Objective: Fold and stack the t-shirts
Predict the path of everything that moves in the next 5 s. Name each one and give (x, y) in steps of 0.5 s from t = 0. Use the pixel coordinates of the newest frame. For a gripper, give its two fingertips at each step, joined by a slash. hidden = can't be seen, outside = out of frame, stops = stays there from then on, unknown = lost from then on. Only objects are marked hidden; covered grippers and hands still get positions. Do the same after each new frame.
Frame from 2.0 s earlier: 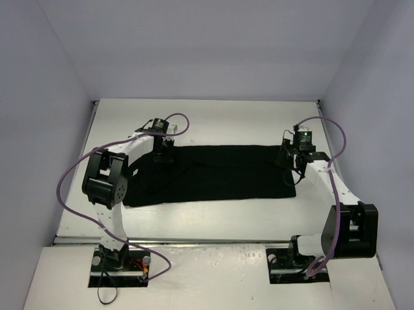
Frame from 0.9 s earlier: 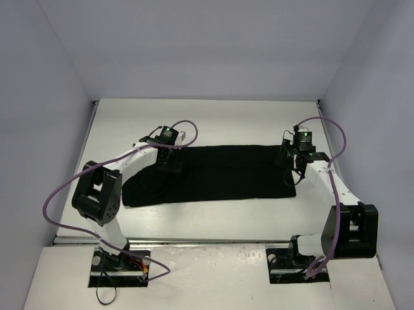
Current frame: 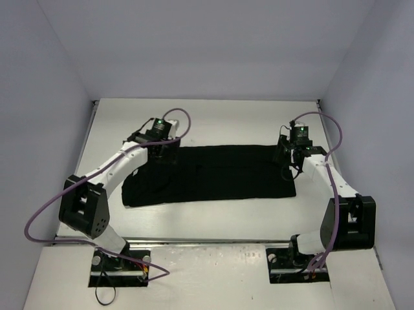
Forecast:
robot's left gripper: (166, 162)/(176, 163) (137, 158)/(146, 156) (137, 157)/(145, 155) (141, 153)/(143, 153) (141, 151)/(142, 150) (132, 143)/(134, 142) (130, 145)/(139, 142) (140, 142)/(154, 138) (148, 162)/(159, 157) (142, 156)/(158, 152) (147, 151)/(161, 148)
robot's right gripper: (274, 158)/(283, 161) (274, 150)/(282, 153) (279, 151)/(287, 153) (283, 151)/(291, 154) (282, 149)/(288, 150) (288, 149)/(289, 150) (288, 145)/(294, 148) (272, 130)/(283, 133) (272, 156)/(282, 159) (271, 151)/(283, 153) (260, 160)/(271, 162)

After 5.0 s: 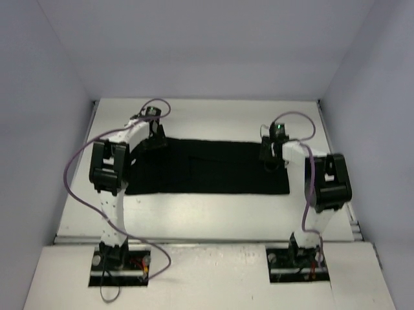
black t-shirt: (206, 167) (198, 166) (189, 169) (184, 171) (184, 171) (182, 171) (183, 169) (184, 169) (184, 167) (198, 162) (200, 163)
robot's left gripper: (147, 155)/(161, 151) (153, 128)/(167, 128) (168, 120)/(184, 123) (148, 112)/(165, 111) (161, 125)/(176, 125) (185, 124)/(200, 125) (165, 117)/(182, 116) (137, 140)/(156, 137) (150, 181)/(168, 179) (152, 191)/(171, 189) (151, 198)/(169, 196)
robot's right gripper: (262, 160)/(273, 161) (219, 194)/(231, 195) (193, 207)/(205, 202) (205, 172)/(217, 167) (207, 181)/(218, 176) (190, 201)/(202, 195) (212, 172)/(224, 169) (215, 140)/(227, 138) (215, 138)/(226, 135) (232, 132)/(243, 130) (213, 171)/(226, 169)

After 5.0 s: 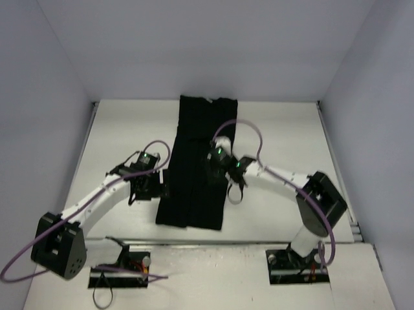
black t-shirt: (200, 163) (202, 163) (209, 172) (210, 167) (210, 162) (211, 157) (212, 158) stops
robot's left gripper: (151, 198)/(169, 196) (150, 202)/(169, 198) (160, 215)/(177, 212) (172, 199)/(186, 198) (179, 176)/(187, 176) (178, 162)/(187, 162) (171, 175)/(187, 173) (174, 213)/(190, 210) (179, 215)/(193, 213) (183, 219)/(190, 218) (179, 224)/(181, 224)
robot's right gripper: (211, 177)/(225, 175) (215, 206)/(228, 205) (232, 211)/(247, 211) (236, 182)/(250, 183) (231, 172)/(244, 170) (231, 153)/(243, 151) (242, 160)/(256, 161) (234, 202)/(248, 203) (237, 209)/(251, 211) (242, 211)/(249, 213) (246, 216)/(248, 216)

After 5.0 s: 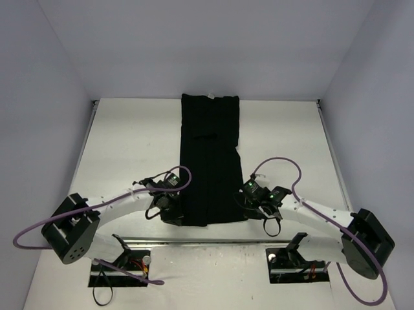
black t-shirt: (211, 161) (211, 161) (212, 161) (212, 152) (212, 145) (212, 143) (212, 142) (212, 141) (212, 141) (213, 141) (213, 138)
robot's left gripper: (179, 224)/(181, 224) (176, 223)/(178, 222) (179, 209)/(180, 208) (179, 166)/(180, 165) (179, 154)/(181, 154) (183, 148)/(185, 148) (184, 146)/(185, 146) (181, 142)/(186, 141) (176, 130)/(183, 129) (188, 175)/(194, 175) (188, 172)/(194, 171)
robot's right gripper: (246, 216)/(248, 216) (248, 223)/(250, 223) (244, 206)/(246, 206) (245, 160)/(247, 160) (240, 151)/(242, 151) (243, 147)/(245, 147) (241, 144)/(243, 144) (240, 137)/(245, 137) (242, 126)/(248, 126) (219, 158)/(224, 156) (224, 133)/(229, 131)

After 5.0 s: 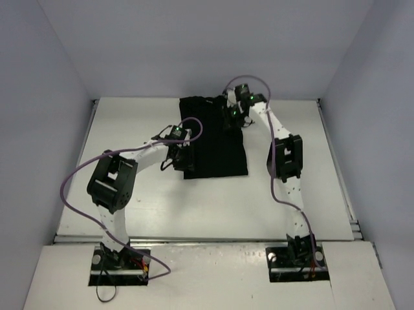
black t-shirt: (213, 138) (213, 138) (213, 138) (212, 139) (206, 148) stops
robot's left gripper: (188, 172)/(194, 171) (191, 159)/(197, 159) (189, 172)/(192, 171) (188, 174)/(190, 173) (178, 166)/(184, 164) (185, 155)/(189, 153) (180, 153)/(186, 150) (157, 164)/(170, 160) (161, 193)/(173, 190) (162, 192)/(174, 189) (168, 192)/(173, 191)
robot's right gripper: (224, 132)/(229, 131) (238, 132)/(245, 132) (232, 167)/(237, 169) (236, 173)/(239, 175) (239, 155)/(244, 157) (223, 143)/(228, 145) (230, 144)/(234, 146) (240, 150)/(250, 152) (234, 183)/(245, 185) (230, 184)/(240, 186) (230, 185)/(236, 186)

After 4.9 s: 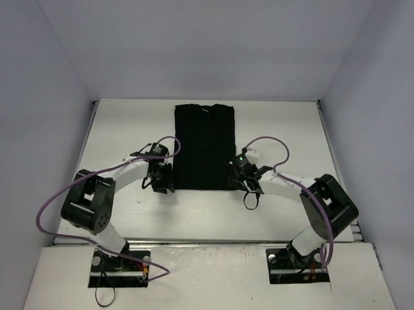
black t-shirt: (204, 147) (204, 147) (204, 148) (204, 152) (202, 167) (201, 156) (201, 152) (202, 150) (200, 149) (199, 153) (200, 153)
robot's left gripper: (167, 192)/(173, 191) (164, 189)/(177, 186) (169, 186)/(175, 185) (172, 190)/(173, 190) (165, 205)/(167, 204) (165, 159)/(167, 159) (166, 146)/(167, 146) (168, 138)/(170, 137) (164, 142)/(165, 142) (160, 158)/(162, 158) (164, 150)/(165, 150)
robot's right gripper: (229, 184)/(237, 186) (230, 185)/(236, 187) (230, 185)/(236, 187) (233, 191)/(235, 192) (238, 202)/(240, 202) (238, 159)/(240, 159) (234, 142)/(237, 143) (235, 134)/(238, 134) (235, 138)/(238, 139) (234, 155)/(236, 155) (235, 151)/(238, 152)

